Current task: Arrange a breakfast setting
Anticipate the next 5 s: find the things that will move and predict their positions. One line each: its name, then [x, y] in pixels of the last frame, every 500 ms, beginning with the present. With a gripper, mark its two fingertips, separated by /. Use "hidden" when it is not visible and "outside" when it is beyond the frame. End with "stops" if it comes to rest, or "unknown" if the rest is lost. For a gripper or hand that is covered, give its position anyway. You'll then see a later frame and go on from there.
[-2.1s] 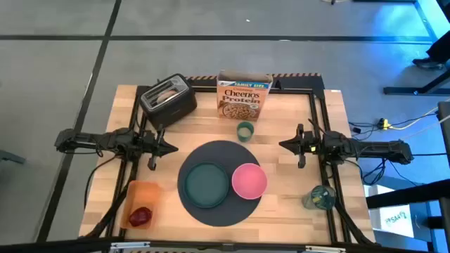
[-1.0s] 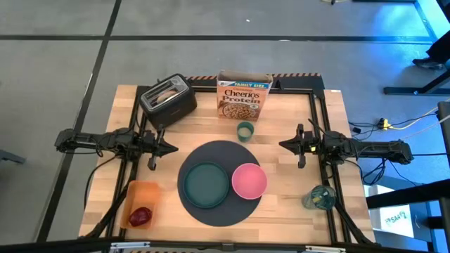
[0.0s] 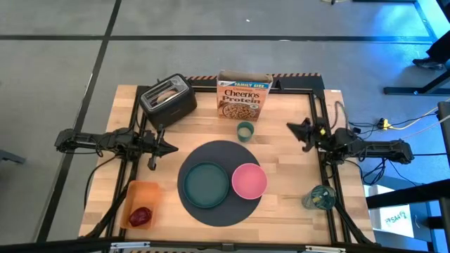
Cheerios cereal box: [243, 96] [243, 96] [243, 96] [243, 96] [243, 96] [243, 96] [243, 97] [244, 99] [231, 90] [210, 122] [213, 144]
robot's left gripper: [179, 150]/[178, 150] [174, 129]/[174, 129] [161, 102]/[161, 102] [185, 92]/[186, 93] [208, 77]/[210, 87] [219, 87]/[220, 98] [226, 91]/[226, 102] [230, 98]/[229, 104] [214, 90]/[214, 90] [190, 119]/[190, 119] [201, 141]/[201, 141]
robot's right gripper: [288, 123]/[288, 123] [297, 105]/[297, 105] [288, 106]/[290, 104] [291, 102]/[295, 98] [290, 104]/[294, 99] [287, 107]/[291, 102] [285, 110]/[288, 106] [284, 111]/[287, 107] [287, 108]/[290, 104] [288, 105]/[291, 103] [281, 116]/[284, 113]

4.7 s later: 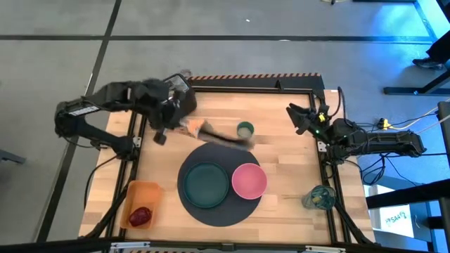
Cheerios cereal box: [213, 134] [213, 150] [215, 146] [219, 144] [221, 142] [221, 141] stops
robot's left gripper: [192, 128]/[192, 128] [206, 146]/[206, 147] [210, 145]/[210, 145] [210, 144]/[210, 144] [215, 142]/[215, 142] [216, 139]/[216, 139] [216, 141]/[216, 141] stops
robot's right gripper: [286, 108]/[289, 105] [278, 122]/[281, 118] [276, 128]/[278, 124] stops

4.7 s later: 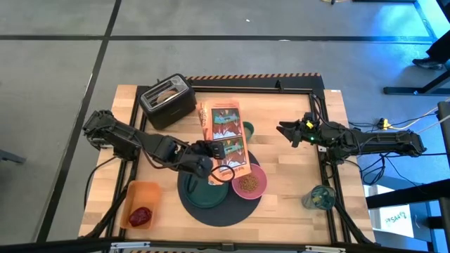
Cheerios cereal box: [225, 141] [225, 141] [225, 141] [226, 141] [226, 146] [224, 150] [222, 151] [221, 152] [228, 135] [235, 117] [239, 105]
robot's left gripper: [218, 143]/[218, 143] [218, 142]/[218, 142] [219, 142]/[218, 142] [219, 141]/[219, 141] [219, 147]/[219, 147] [216, 150]/[215, 150] [214, 150]/[214, 150] [210, 146]/[210, 146] [204, 131]/[204, 131] [207, 112]/[207, 113] [216, 105]/[215, 106]
robot's right gripper: [277, 127]/[279, 123] [277, 127]/[279, 123] [277, 127]/[279, 123] [277, 127]/[279, 123] [277, 127]/[279, 123] [276, 128]/[279, 124] [276, 128]/[279, 124] [278, 125]/[279, 120] [300, 115]/[297, 105] [288, 114]/[288, 99] [274, 114]/[273, 91]

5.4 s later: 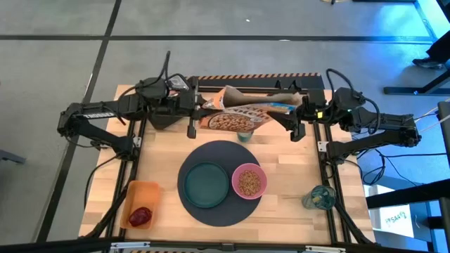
Cheerios cereal box: [246, 110] [245, 108] [257, 101] [278, 89] [285, 90] [285, 95] [285, 97] stops
robot's left gripper: [222, 107]/[222, 108] [222, 100]/[222, 102] [214, 84]/[217, 94] [196, 86]/[202, 97] [198, 93]/[204, 103] [197, 100]/[203, 110] [197, 100]/[202, 110] [191, 101]/[197, 112] [174, 88]/[182, 97] [168, 85]/[175, 91] [165, 89]/[169, 93]
robot's right gripper: [268, 112]/[268, 97] [267, 105]/[267, 105] [270, 100]/[270, 100] [298, 79]/[298, 79] [293, 94]/[293, 94] [289, 98]/[289, 98] [294, 99]/[302, 95] [293, 98]/[301, 93] [306, 84]/[314, 77] [298, 82]/[304, 73] [288, 88]/[293, 79]

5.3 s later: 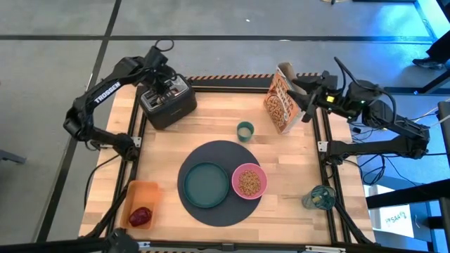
bagel half: [166, 96] [166, 96] [167, 88] [178, 86] [203, 103] [214, 144] [204, 170] [202, 174] [202, 175] stops
robot's left gripper: [165, 90]/[168, 93] [165, 95]/[166, 96] [164, 94]/[164, 94] [165, 74]/[165, 74] [197, 99]/[197, 99] [208, 139]/[208, 139] [201, 163]/[201, 163] [201, 164]/[201, 164] [194, 156]/[196, 161] [178, 149]/[181, 155] [165, 172]/[168, 178]
robot's right gripper: [287, 90]/[292, 81] [287, 89]/[292, 80] [280, 89]/[285, 81] [267, 94]/[270, 85] [237, 112]/[237, 103] [235, 115]/[235, 107] [235, 120]/[235, 111] [234, 129]/[235, 120] [242, 125]/[242, 115] [243, 118]/[244, 108] [243, 116]/[244, 106]

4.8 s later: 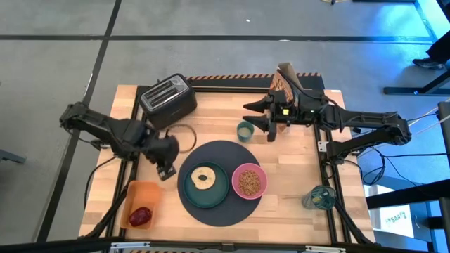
robot's left gripper: [167, 162]/[170, 168] [165, 181]/[168, 187] [151, 189]/[153, 195] [152, 198]/[153, 204] [152, 208]/[152, 214] [152, 204]/[153, 211] [149, 200]/[150, 206] [153, 206]/[153, 212] [143, 213]/[140, 221] [149, 212]/[139, 224] [149, 210]/[136, 223]
robot's right gripper: [243, 116]/[244, 106] [244, 120]/[246, 111] [245, 123]/[249, 114] [246, 124]/[250, 116] [247, 124]/[251, 116] [248, 122]/[252, 114] [246, 119]/[250, 112] [245, 118]/[249, 110] [245, 118]/[249, 110] [248, 119]/[252, 112] [249, 114]/[255, 108]

